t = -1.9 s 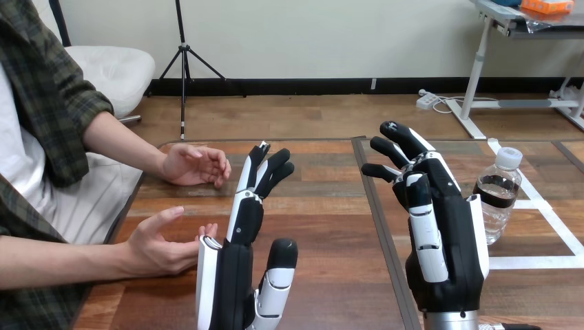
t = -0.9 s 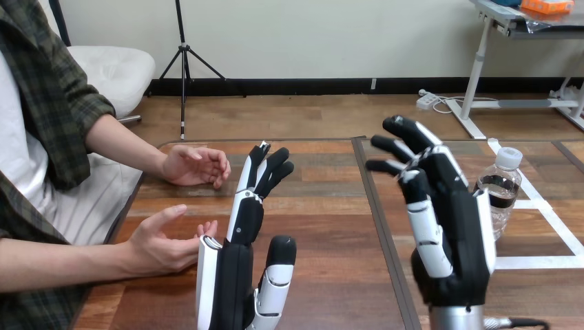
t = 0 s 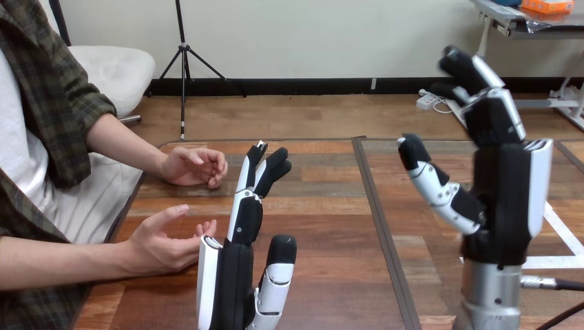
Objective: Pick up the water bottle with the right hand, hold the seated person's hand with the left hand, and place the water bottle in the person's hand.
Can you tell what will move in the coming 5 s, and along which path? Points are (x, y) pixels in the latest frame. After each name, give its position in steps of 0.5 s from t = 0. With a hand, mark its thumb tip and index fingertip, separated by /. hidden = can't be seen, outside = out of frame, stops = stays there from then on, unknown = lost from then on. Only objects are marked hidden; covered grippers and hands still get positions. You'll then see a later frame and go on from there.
right robot hand: (404, 138)/(448, 50) (423, 127)/(489, 40) (448, 120)/(514, 50) (466, 122)/(561, 57) (486, 121)/(575, 67) (497, 121)/(583, 77) (488, 125)/(572, 85) (471, 130)/(548, 90) (457, 138)/(537, 97) (447, 144)/(530, 104) (447, 141)/(531, 101)
human hand (farther, person's left) on the right: (202, 162)/(222, 170) (202, 165)/(217, 173) (201, 167)/(211, 176) (199, 170)/(206, 179) stops

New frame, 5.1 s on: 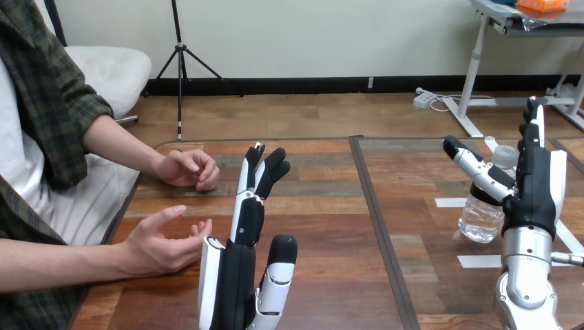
right robot hand: (447, 140)/(532, 99) (450, 137)/(538, 95) (454, 136)/(545, 93) (454, 142)/(546, 97) (454, 148)/(544, 104) (454, 155)/(541, 111) (452, 162)/(536, 121) (451, 169)/(531, 132) (450, 177)/(527, 143) (449, 187)/(523, 156) (448, 192)/(519, 165)

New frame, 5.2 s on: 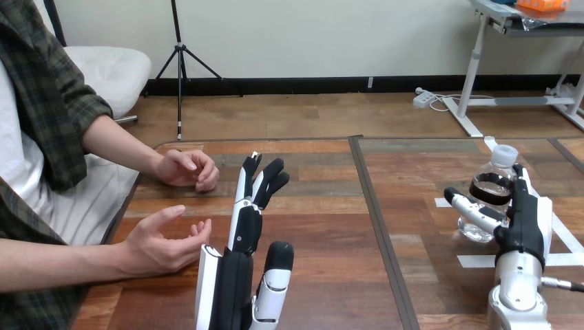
clear water bottle with white cap: (488, 195) (479, 192) (475, 192) (474, 192) (474, 192) (472, 193) (467, 195) stops
left robot hand: (281, 244)/(255, 154) (272, 245)/(245, 156) (270, 244)/(243, 156) stops
right robot hand: (447, 192)/(516, 167) (442, 186)/(506, 160) (439, 185)/(503, 160) (438, 182)/(502, 158) (443, 181)/(504, 158) (446, 185)/(500, 164) (446, 188)/(494, 172) (446, 189)/(490, 176) (446, 190)/(487, 178) (445, 193)/(483, 180) (443, 196)/(480, 182)

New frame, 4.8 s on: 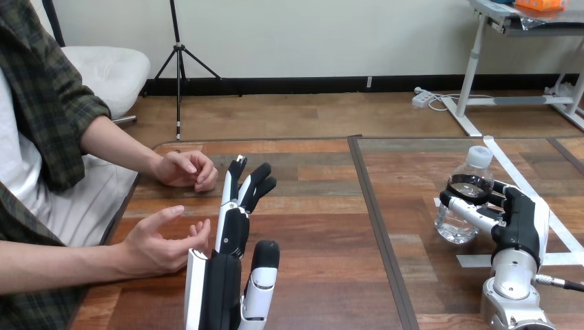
clear water bottle with white cap: (464, 196) (464, 196) (464, 196) (463, 197) (460, 196) (458, 196) (458, 196) (459, 197) (459, 197) (458, 195) (456, 188)
right robot hand: (443, 196)/(480, 182) (443, 196)/(479, 182) (443, 196)/(478, 183) (443, 196)/(476, 184) (440, 196)/(474, 183) (439, 196)/(473, 183) (439, 196)/(473, 183) (439, 195)/(473, 183) (440, 194)/(473, 183) (439, 192)/(472, 181) (436, 187)/(469, 173)

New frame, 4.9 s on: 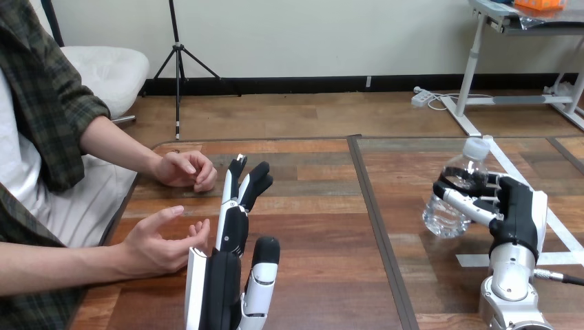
clear water bottle with white cap: (456, 189) (454, 183) (452, 175) (449, 166) (444, 155) (435, 156) (424, 160) (411, 166) (397, 171) (393, 171) (389, 171)
left robot hand: (267, 240)/(242, 156) (267, 240)/(242, 156) (268, 239)/(242, 156) (274, 235)/(250, 154) (287, 225)/(267, 146) (274, 239)/(252, 152) (254, 258)/(228, 162) (207, 272)/(186, 178) (152, 284)/(139, 195) (141, 288)/(130, 203) (130, 291)/(122, 211)
right robot hand: (436, 188)/(469, 174) (433, 182)/(467, 168) (432, 176)/(466, 160) (429, 168)/(463, 149) (421, 159)/(457, 135) (412, 161)/(449, 134) (402, 167)/(440, 135) (389, 174)/(428, 138) (375, 181)/(415, 140) (372, 181)/(412, 140) (368, 181)/(410, 140)

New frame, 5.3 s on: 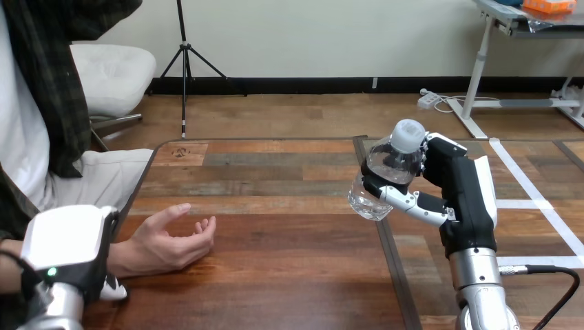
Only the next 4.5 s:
left robot hand: (123, 294)/(117, 215) (125, 286)/(120, 209) (127, 284)/(123, 206) (128, 280)/(125, 205) (128, 278)/(124, 204) (128, 277)/(122, 207) (128, 279)/(122, 213) (129, 281)/(123, 217) (131, 280)/(125, 217) (136, 277)/(129, 218)
human hand (nearer, person's right) on the left: (190, 206)/(214, 219) (190, 206)/(214, 219) (191, 205)/(214, 218) (192, 204)/(215, 216) (196, 200)/(218, 213) (199, 195)/(222, 209) (202, 191)/(224, 204) (206, 188)/(228, 202) (208, 191)/(229, 205) (210, 191)/(230, 205)

